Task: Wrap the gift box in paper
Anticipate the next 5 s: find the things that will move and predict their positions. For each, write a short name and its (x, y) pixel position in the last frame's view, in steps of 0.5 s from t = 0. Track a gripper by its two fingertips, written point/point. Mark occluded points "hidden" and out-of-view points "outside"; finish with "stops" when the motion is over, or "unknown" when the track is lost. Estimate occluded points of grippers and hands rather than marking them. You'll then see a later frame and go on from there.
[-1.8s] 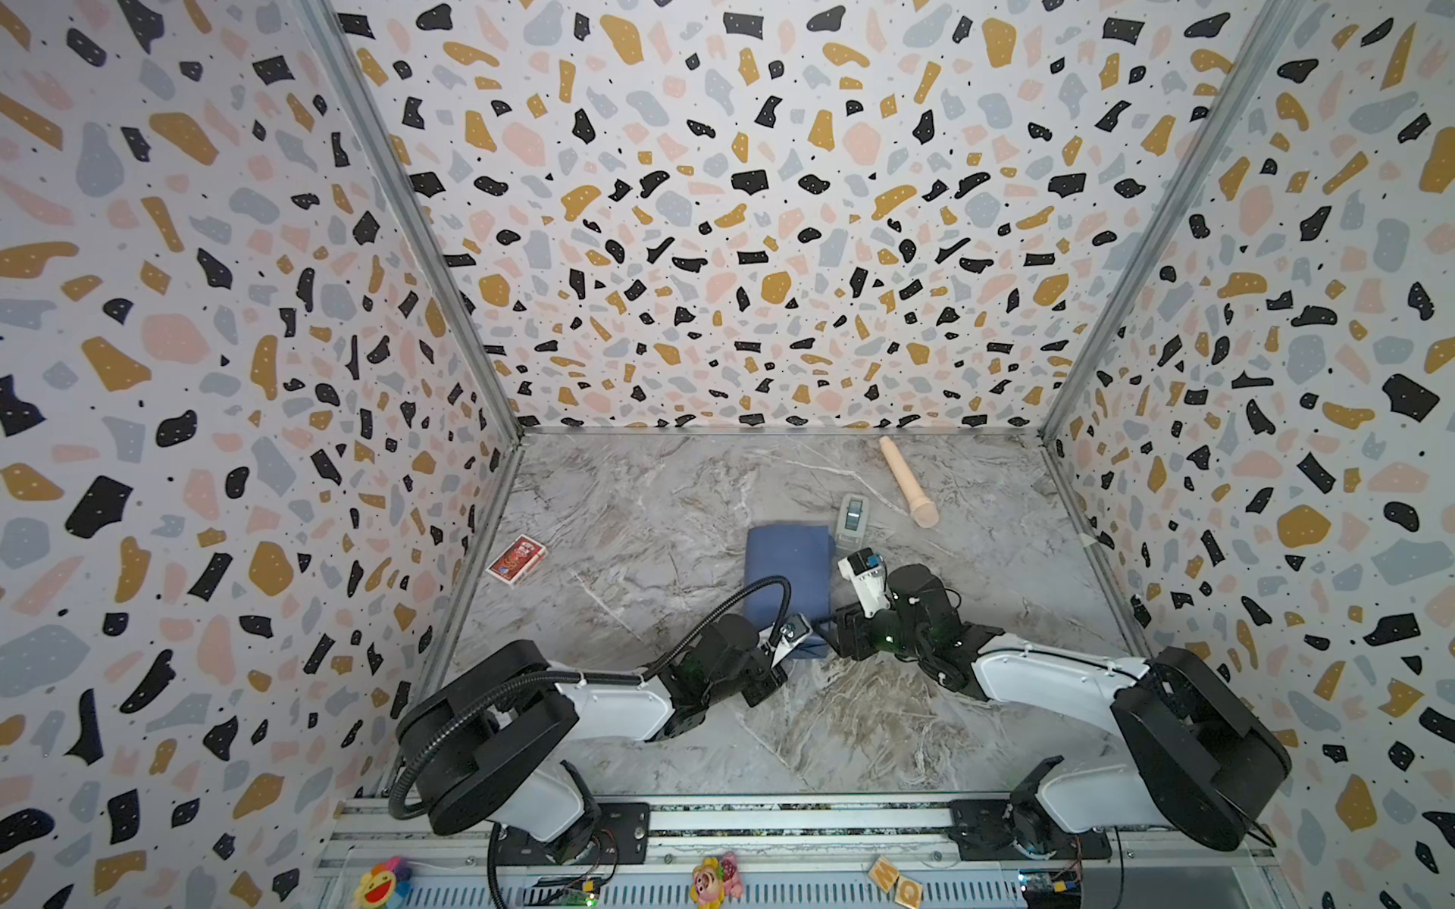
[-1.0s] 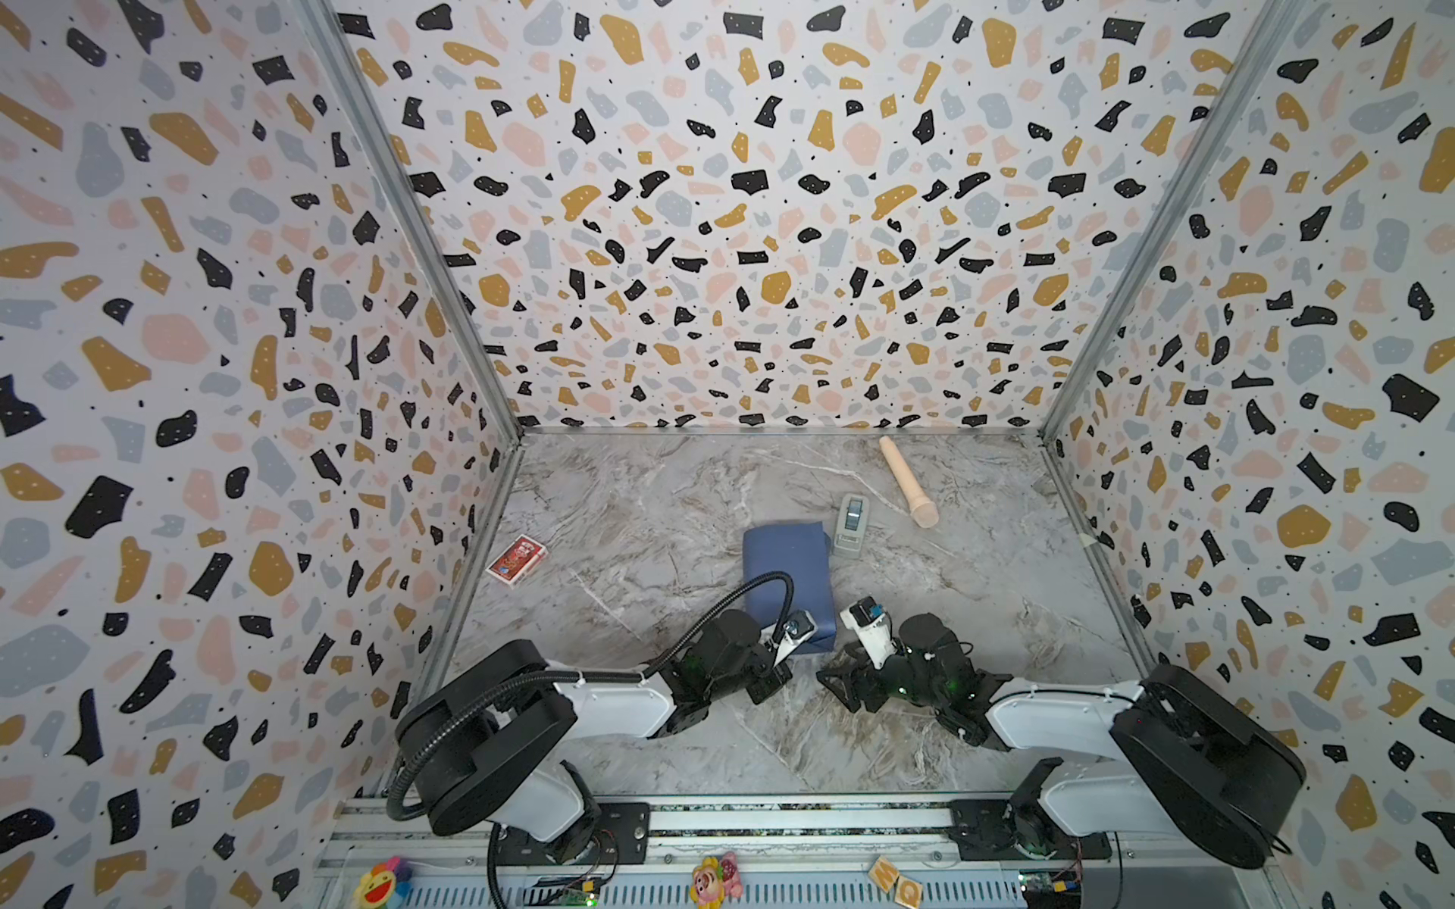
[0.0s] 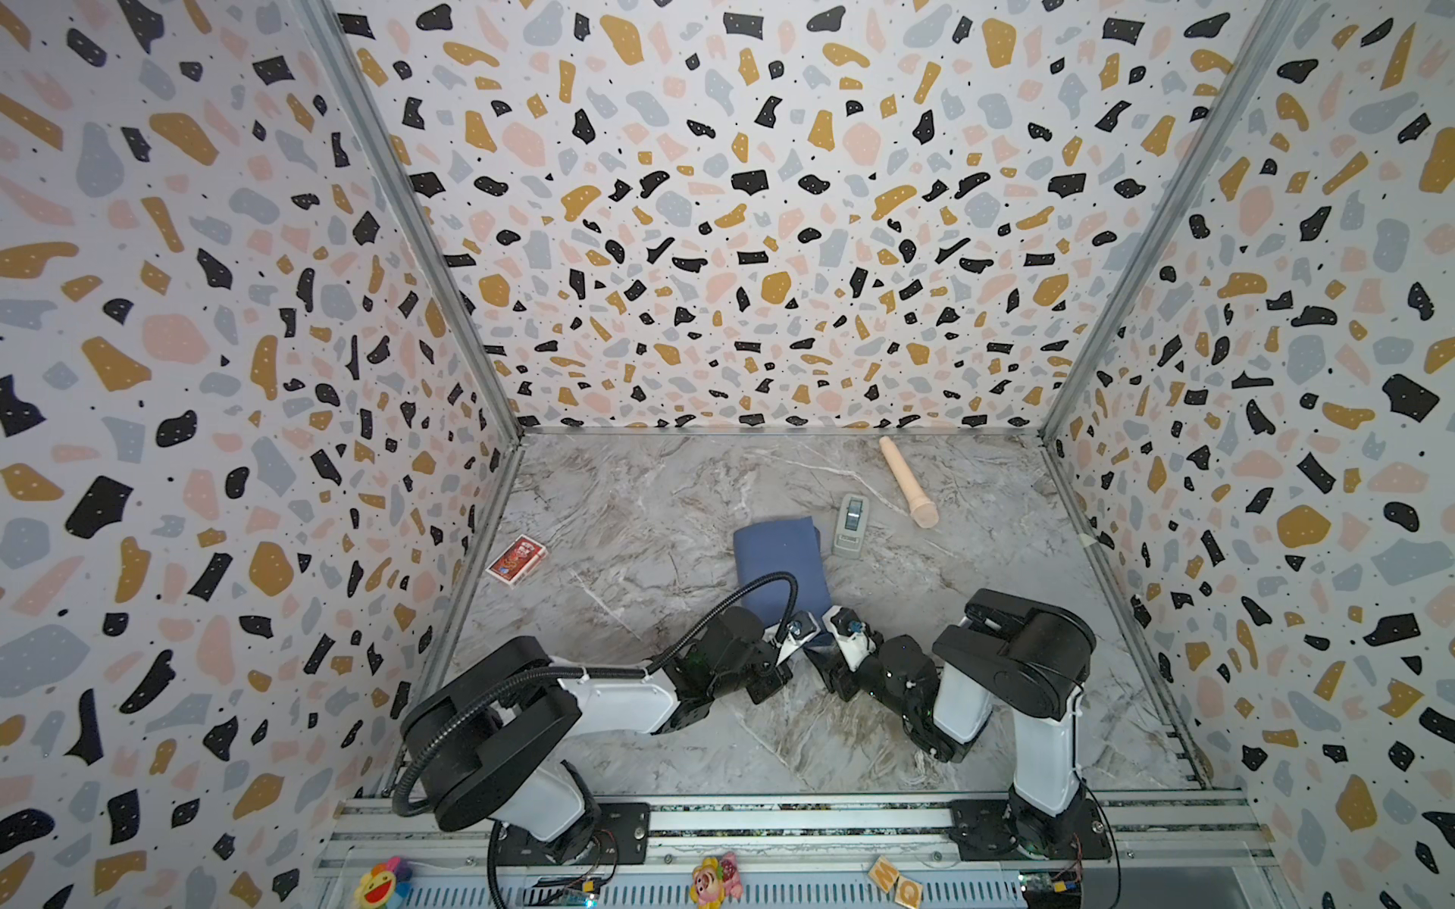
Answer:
robot's left gripper: (794, 647)/(795, 648) (793, 635)/(802, 653) (765, 608)/(796, 664) (768, 611)/(787, 667) (764, 600)/(783, 654) (765, 594)/(784, 641) (766, 590)/(784, 632) (769, 587)/(785, 622) stops
robot's right gripper: (805, 647)/(829, 624) (807, 644)/(830, 623) (808, 643)/(830, 623) (808, 642)/(829, 624) (809, 642)/(829, 624) (809, 641)/(829, 625) (807, 633)/(826, 619) (809, 628)/(827, 616) (808, 622)/(829, 608) (806, 620)/(833, 605) (838, 609)/(869, 595)

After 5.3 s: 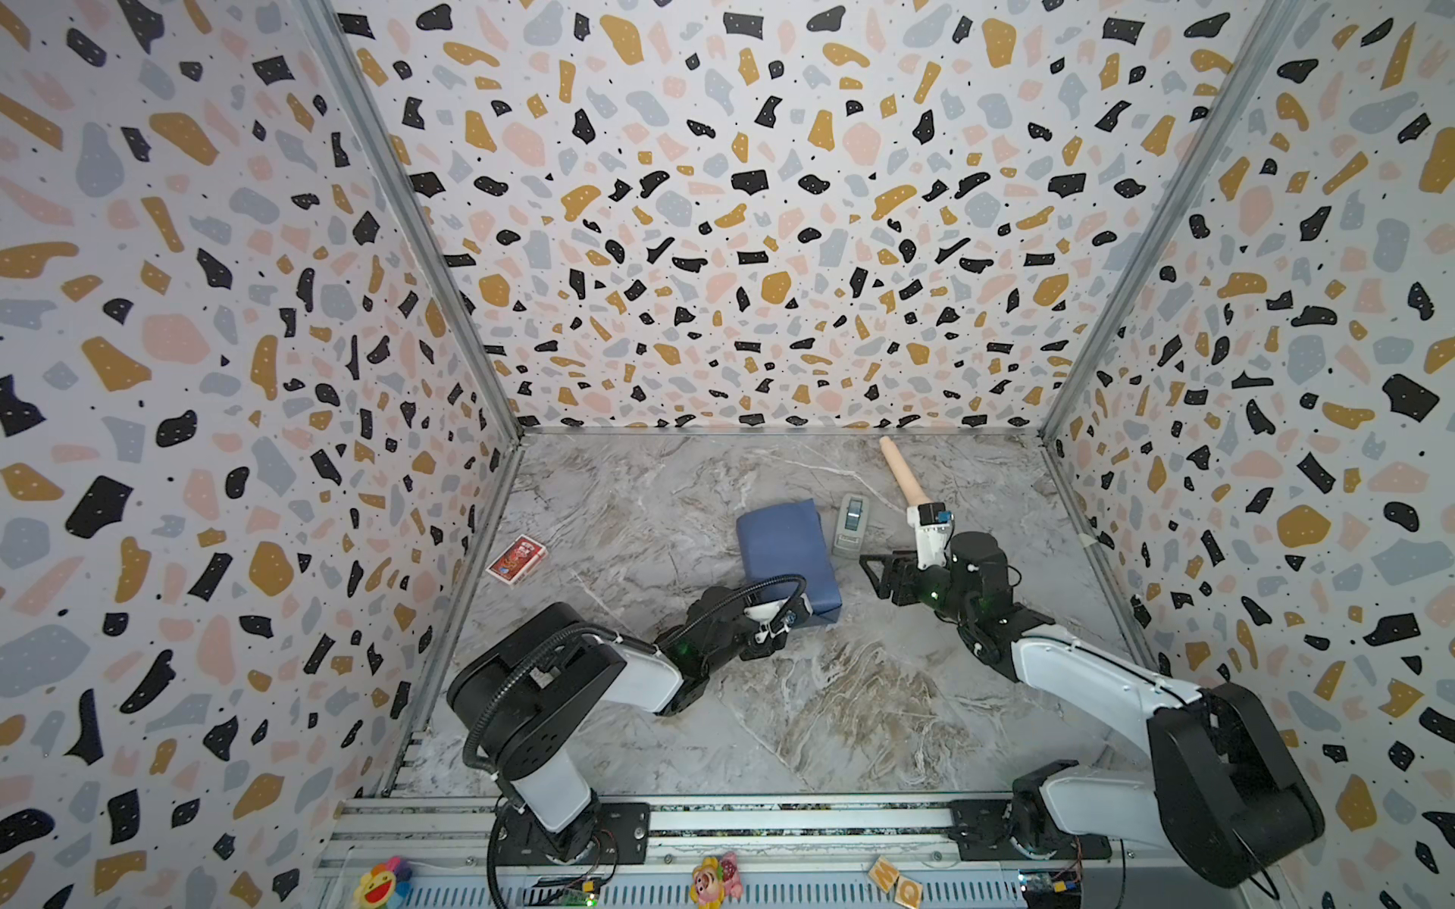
robot's right gripper: (862, 558)/(891, 555) (863, 515)/(877, 524) (850, 520)/(861, 528) (849, 525)/(854, 531) (850, 526)/(852, 528) (851, 526)/(851, 526) (850, 525)/(850, 525) (848, 540)/(848, 540) (848, 554)/(848, 554) (852, 557)/(852, 557) (865, 568)/(865, 568)

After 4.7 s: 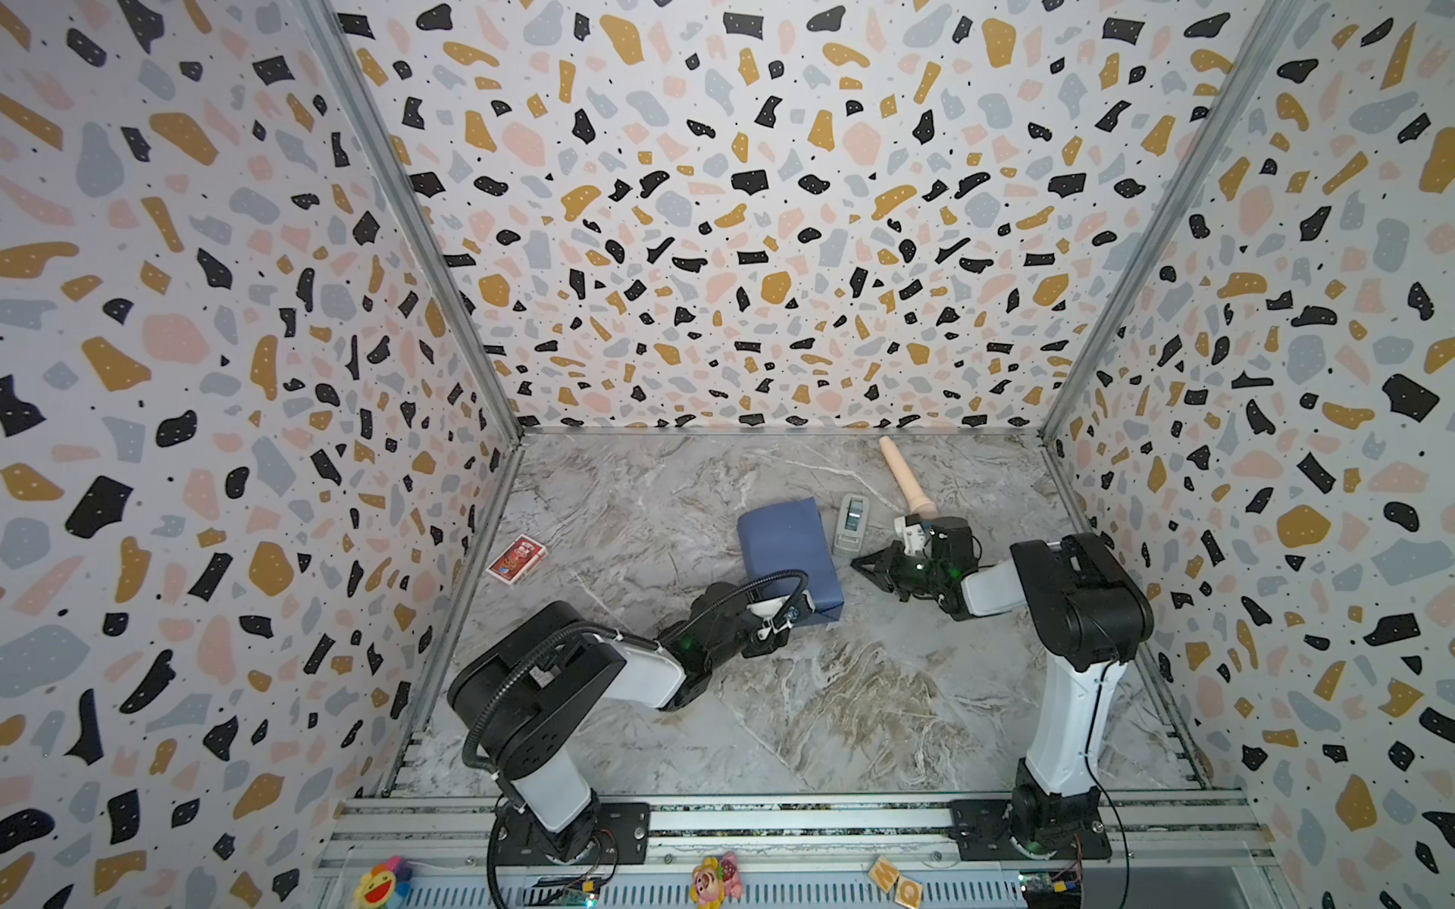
robot's right gripper: (857, 562)/(857, 562) (871, 568)/(871, 568) (827, 610)/(827, 610) (809, 628)/(809, 628) (809, 625)/(809, 625) (809, 622)/(809, 622) stops

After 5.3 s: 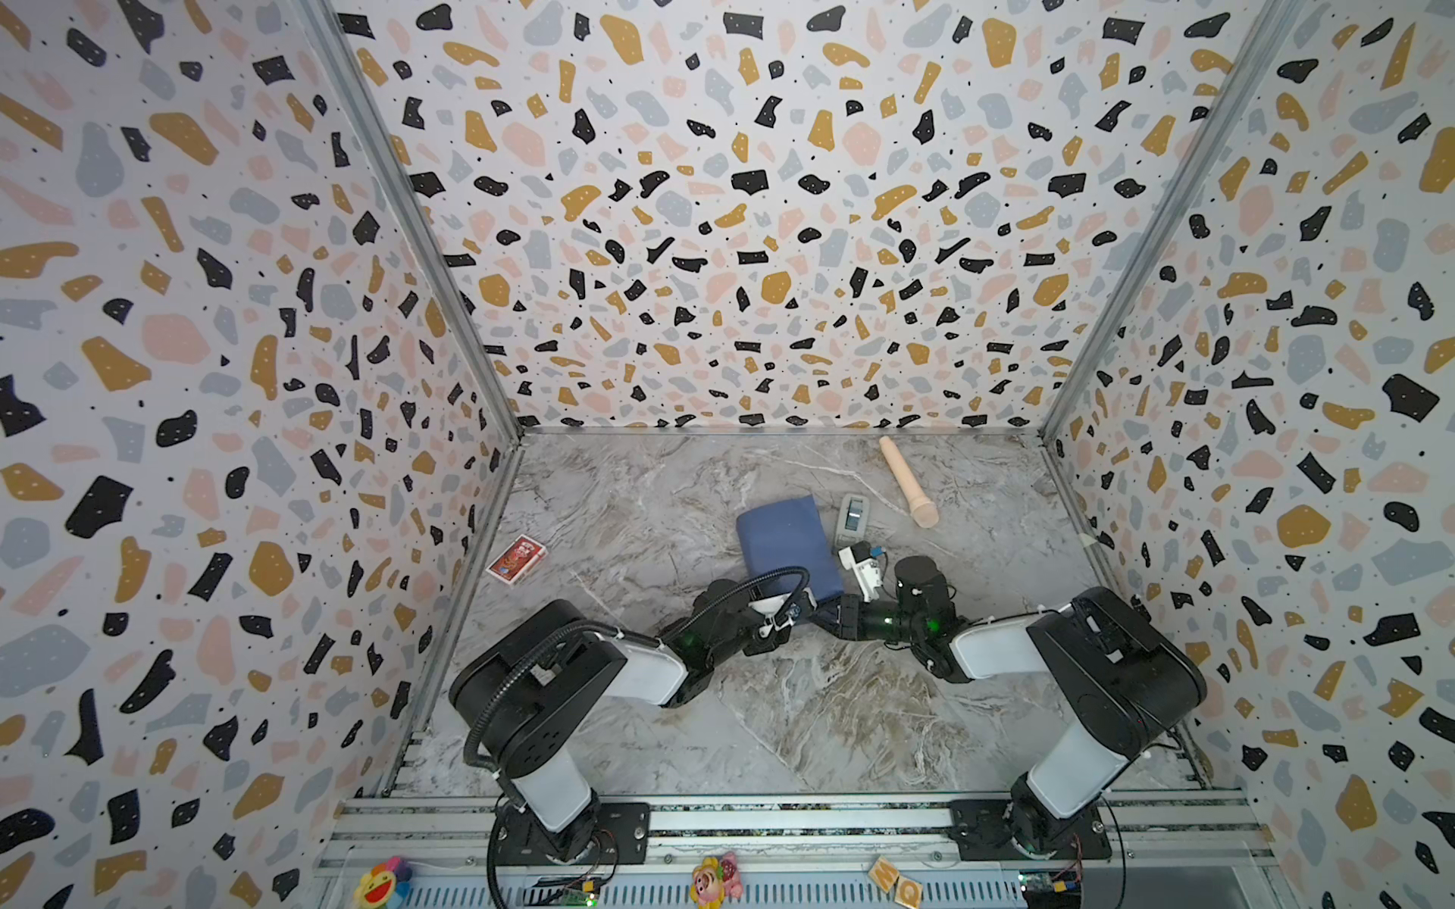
robot's left gripper: (779, 582)/(792, 614) (779, 582)/(792, 614) (779, 582)/(792, 613) (779, 582)/(792, 613) (779, 582)/(792, 613) (779, 582)/(792, 613) (780, 582)/(793, 613) (780, 582)/(793, 613) (780, 582)/(793, 613) (780, 581)/(796, 619) (724, 560)/(768, 584)
robot's right gripper: (806, 610)/(813, 610) (808, 611)/(818, 612) (811, 607)/(825, 608) (821, 620)/(827, 619) (809, 612)/(809, 612) (807, 608)/(808, 608) (808, 602)/(809, 602) (816, 619)/(816, 619) (819, 615)/(819, 615) (841, 628)/(843, 628) (843, 587)/(867, 585)

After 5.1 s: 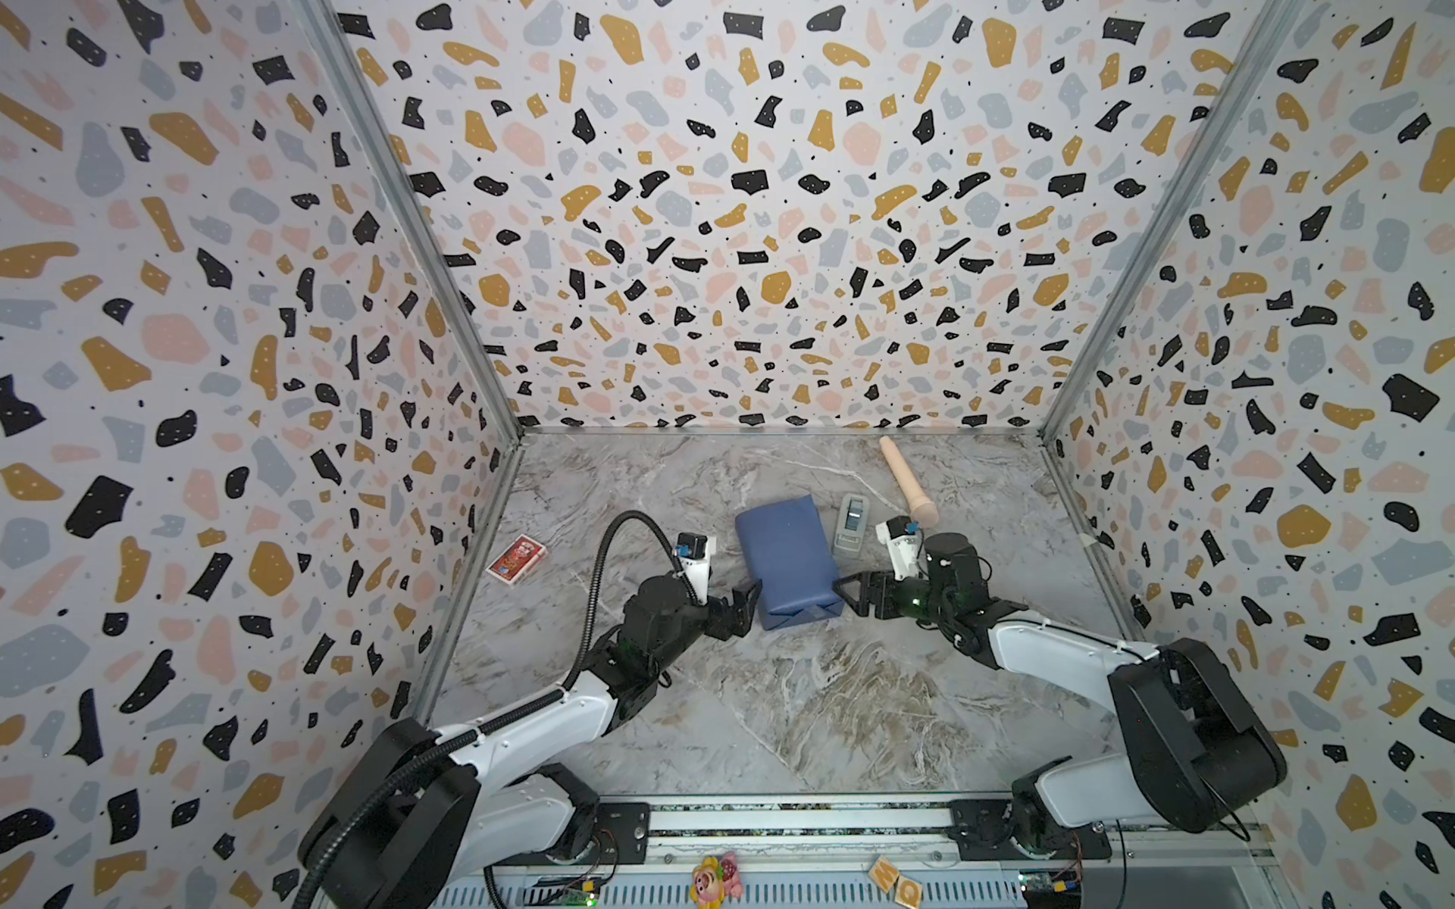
gift box in blue wrapping paper: (789, 559) (789, 559) (789, 559) (789, 559) (787, 561) (780, 579) (780, 579) (780, 573) (780, 553) (780, 583) (784, 603)
robot's left gripper: (716, 569)/(761, 584) (708, 596)/(753, 601) (705, 595)/(750, 601) (702, 593)/(749, 598) (727, 574)/(762, 563) (734, 623)/(762, 612) (712, 566)/(745, 550) (742, 569)/(770, 554) (744, 534)/(770, 523) (740, 579)/(768, 571) (744, 609)/(773, 605)
robot's right gripper: (834, 585)/(862, 582) (813, 613)/(853, 593) (808, 606)/(849, 588) (797, 605)/(836, 587) (807, 560)/(833, 561) (808, 626)/(826, 628) (807, 562)/(831, 572) (794, 559)/(813, 569) (798, 538)/(815, 545) (800, 566)/(816, 568) (802, 596)/(825, 593)

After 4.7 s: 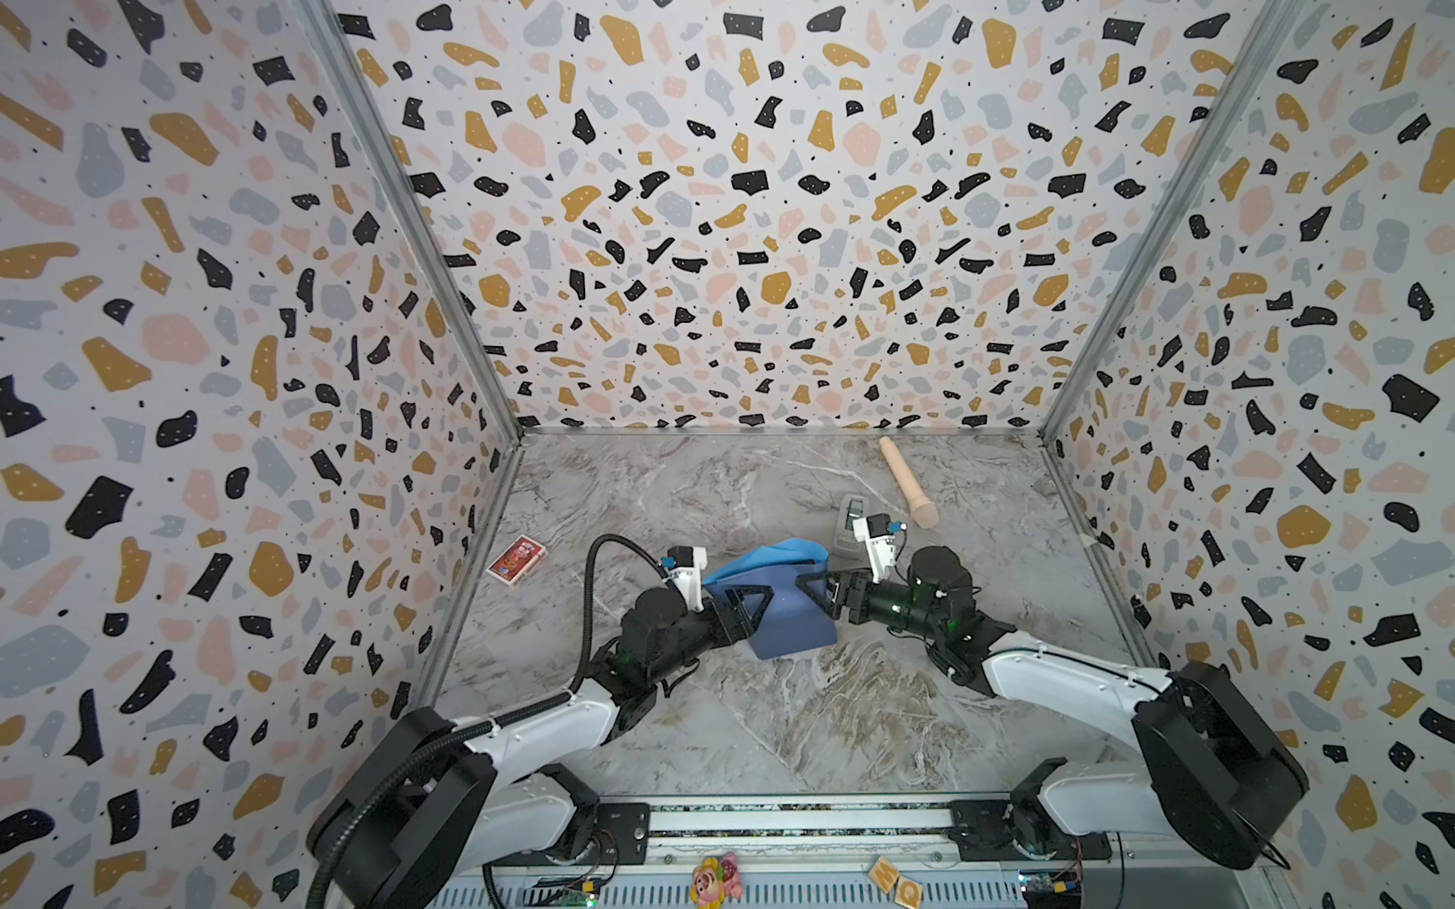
robot's left gripper: (742, 600)/(771, 594) (740, 606)/(773, 601) (732, 591)/(768, 587) (730, 573)/(760, 573) (740, 566)/(756, 567) stops
robot's right gripper: (798, 583)/(817, 580) (806, 599)/(829, 597) (810, 585)/(839, 581) (817, 576)/(843, 570) (820, 574)/(839, 569) (820, 572)/(839, 567) (823, 567)/(836, 564) stops

